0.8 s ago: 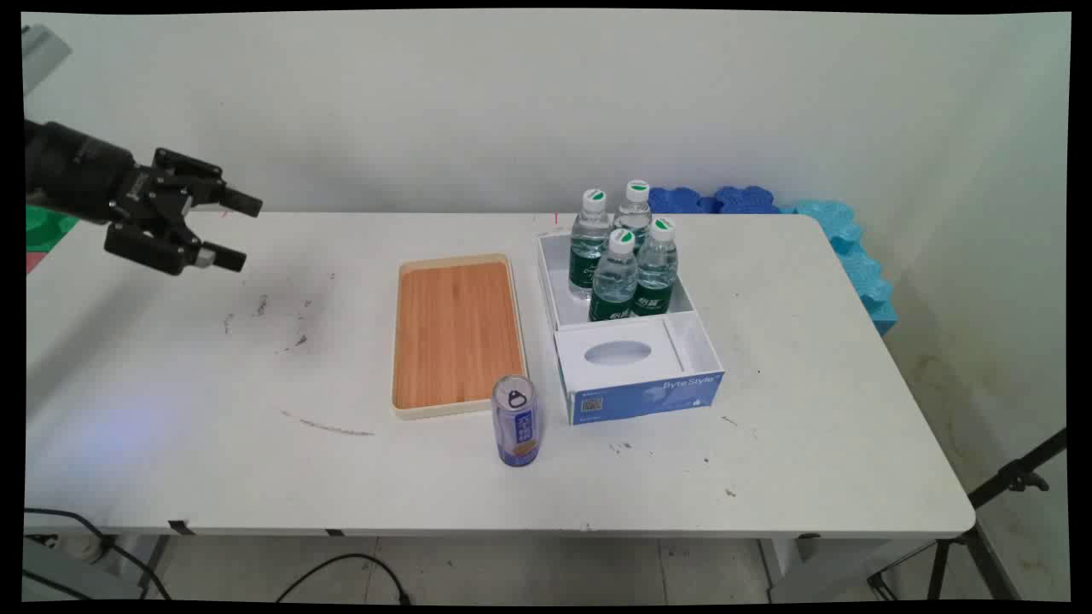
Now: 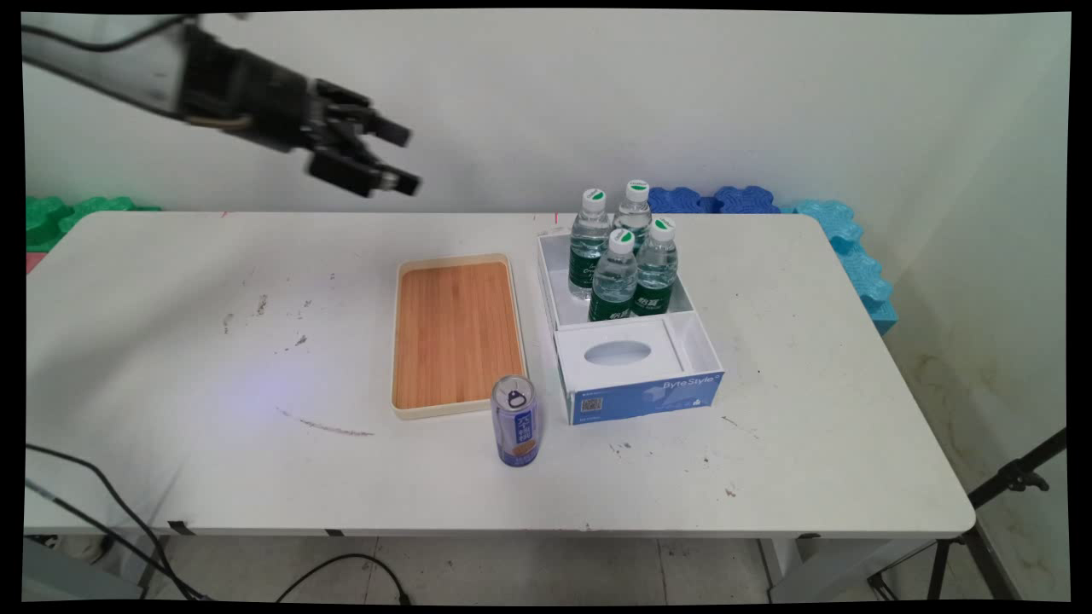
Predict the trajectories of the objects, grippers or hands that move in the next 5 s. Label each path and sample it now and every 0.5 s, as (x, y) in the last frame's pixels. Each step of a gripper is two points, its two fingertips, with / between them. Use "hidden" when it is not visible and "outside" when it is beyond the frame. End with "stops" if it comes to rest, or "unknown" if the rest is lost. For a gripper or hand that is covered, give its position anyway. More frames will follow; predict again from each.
water bottle with green label: (614, 285) (614, 285) (614, 285) (614, 285) (614, 285) (615, 284) (616, 278) (602, 253) (556, 226) (476, 232) (438, 274)
black robot gripper: (418, 186)/(409, 138) (522, 213)/(504, 169) (580, 251)/(556, 208) (607, 275)/(582, 234) (617, 287)/(594, 246) (626, 296)/(605, 257) (629, 286)/(611, 257) (614, 258)/(596, 231) (566, 227)/(553, 201) (480, 239)/(473, 209) (439, 285)/(437, 250)

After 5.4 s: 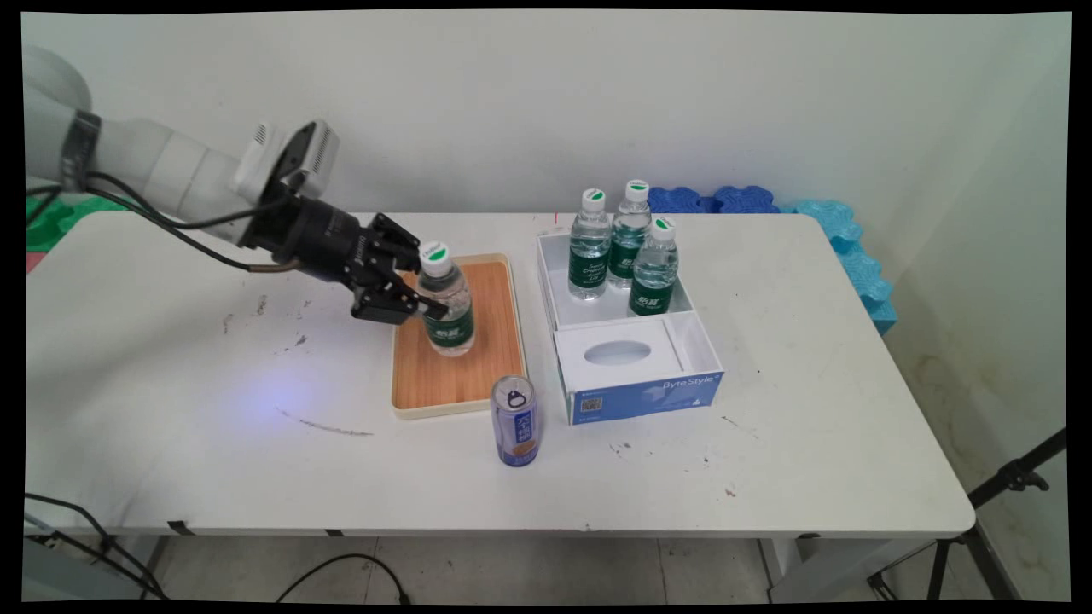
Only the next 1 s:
water bottle with green label: (445, 300) (474, 315) (494, 322)
black robot gripper: (447, 312)/(444, 276) (477, 325)/(472, 291) (498, 332)/(491, 299)

